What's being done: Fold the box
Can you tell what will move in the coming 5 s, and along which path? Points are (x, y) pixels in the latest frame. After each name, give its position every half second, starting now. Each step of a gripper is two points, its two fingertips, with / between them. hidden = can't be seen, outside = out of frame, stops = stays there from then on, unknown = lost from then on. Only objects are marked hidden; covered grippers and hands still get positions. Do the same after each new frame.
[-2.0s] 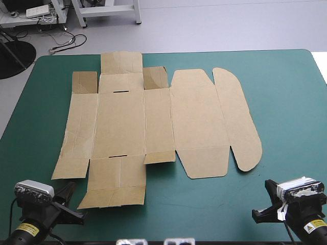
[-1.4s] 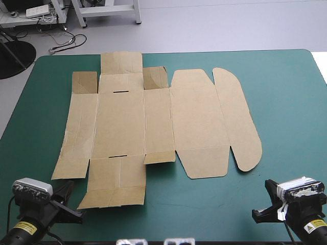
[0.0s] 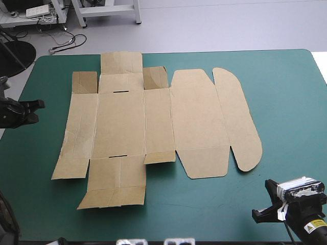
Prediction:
brown cardboard box: (156, 128) (156, 128) (156, 128) (156, 128) (156, 128) (158, 128) (170, 131) (186, 129) (190, 156) (186, 155) (187, 158)
left gripper: (37, 116)/(37, 121) (41, 128)/(37, 134) (61, 131)/(38, 142) (69, 141)/(54, 150) (81, 137)/(71, 150) (85, 143)/(83, 147) (99, 117)/(97, 119) (127, 96)/(126, 95) (152, 101)/(152, 97) (156, 95)/(156, 92) (156, 100)/(156, 96)
right gripper: (266, 181)/(270, 180) (266, 181)/(270, 179) (266, 181)/(271, 179) (266, 181)/(271, 179) (266, 181)/(271, 179) (266, 181)/(271, 179) (266, 181)/(270, 179) (266, 181)/(270, 179) (266, 180)/(271, 179) (274, 154)/(279, 152) (275, 98)/(278, 93)

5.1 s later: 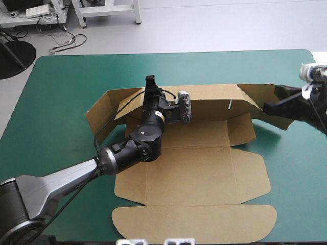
brown cardboard box: (188, 159) (189, 159) (189, 159) (189, 160) (189, 160) (188, 161) (187, 161) (184, 161) (181, 161) (179, 161) (178, 161)
right gripper: (275, 90)/(277, 86) (260, 73)/(261, 70) (253, 79)/(253, 76) (253, 91)/(253, 88) (255, 94)/(255, 91) (259, 99)/(259, 96) (262, 99)/(262, 96) (263, 104)/(263, 101) (264, 114)/(263, 111) (249, 129)/(249, 125) (242, 130)/(244, 126)

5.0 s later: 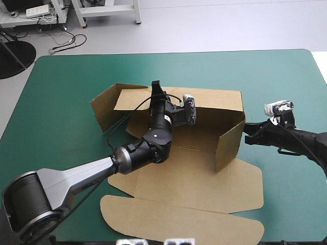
brown cardboard box: (178, 161) (178, 161) (178, 161) (179, 162) (181, 162) (187, 163) (190, 166) (188, 166) (183, 165) (177, 164) (174, 163)
left gripper: (160, 104)/(160, 100) (160, 104)/(160, 100) (161, 104)/(160, 100) (161, 105)/(161, 102) (163, 106)/(163, 101) (174, 105)/(174, 95) (186, 111)/(190, 95) (116, 87)/(123, 76) (95, 96)/(102, 90) (93, 115)/(98, 114) (84, 116)/(87, 118)
right gripper: (242, 130)/(244, 125) (238, 138)/(245, 132) (234, 133)/(246, 124) (229, 126)/(242, 120) (235, 121)/(246, 117) (236, 121)/(247, 117) (234, 123)/(244, 119) (232, 123)/(241, 120) (225, 118)/(233, 116) (217, 112)/(223, 110) (214, 109)/(219, 107)

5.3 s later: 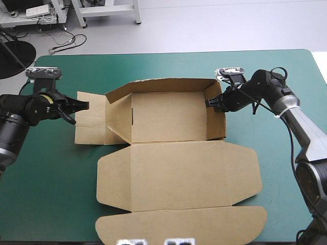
brown cardboard box: (173, 162) (168, 152) (169, 150) (169, 150) (168, 150) (171, 152) (180, 148) (177, 128) (172, 113) (169, 112) (174, 114)
left gripper: (76, 108)/(77, 111) (55, 115)/(56, 118) (55, 115)/(56, 118) (48, 117)/(49, 120) (42, 117)/(43, 120) (39, 114)/(40, 118) (22, 113)/(23, 116) (45, 94)/(46, 97) (62, 80)/(63, 83) (64, 81)/(65, 84) (87, 79)/(87, 82)
right gripper: (215, 109)/(219, 107) (213, 110)/(219, 109) (218, 91)/(225, 89) (217, 98)/(225, 97) (216, 104)/(224, 103) (211, 104)/(217, 103) (216, 91)/(221, 90) (241, 74)/(248, 74) (261, 59)/(268, 61) (256, 57)/(263, 59) (245, 59)/(253, 60)

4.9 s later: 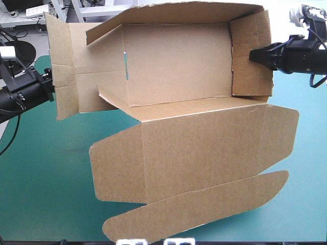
brown cardboard box: (174, 111) (173, 121) (173, 124) (172, 124) (171, 125) (168, 127) (159, 130) (151, 132) (141, 133) (131, 137) (142, 144)
left gripper: (82, 75)/(83, 78) (97, 90)/(97, 94) (98, 92)/(98, 96) (98, 92)/(98, 96) (98, 92)/(98, 96) (99, 93)/(99, 96) (102, 92)/(102, 96) (101, 91)/(101, 96) (93, 97)/(91, 103) (81, 101)/(76, 106) (92, 106)/(87, 110)
right gripper: (250, 56)/(258, 58) (232, 64)/(239, 65) (227, 64)/(234, 65) (221, 63)/(228, 65) (207, 64)/(213, 65) (203, 65)/(209, 66) (192, 67)/(199, 68) (185, 69)/(192, 71) (177, 74)/(184, 75) (168, 84)/(174, 84) (183, 90)/(189, 90)

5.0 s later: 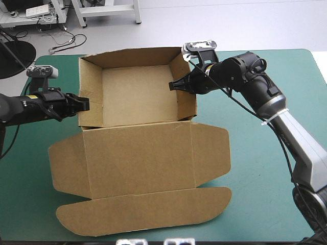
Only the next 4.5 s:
brown cardboard box: (139, 142) (161, 157) (161, 165) (157, 170) (157, 172) (160, 170) (160, 170) (160, 170) (161, 170) (193, 154)
left gripper: (89, 105)/(84, 109) (116, 119)/(110, 121) (122, 122)/(116, 123) (124, 122)/(119, 123) (127, 126)/(118, 124) (120, 110)/(110, 108) (86, 90)/(78, 92) (1, 117)/(0, 123) (19, 176)/(22, 177) (33, 188)/(38, 189)
right gripper: (181, 89)/(187, 89) (200, 102)/(205, 102) (200, 112)/(206, 112) (197, 122)/(202, 121) (192, 127)/(202, 124) (189, 107)/(200, 104) (193, 92)/(206, 91) (191, 95)/(204, 94) (193, 107)/(202, 106) (230, 102)/(235, 101)

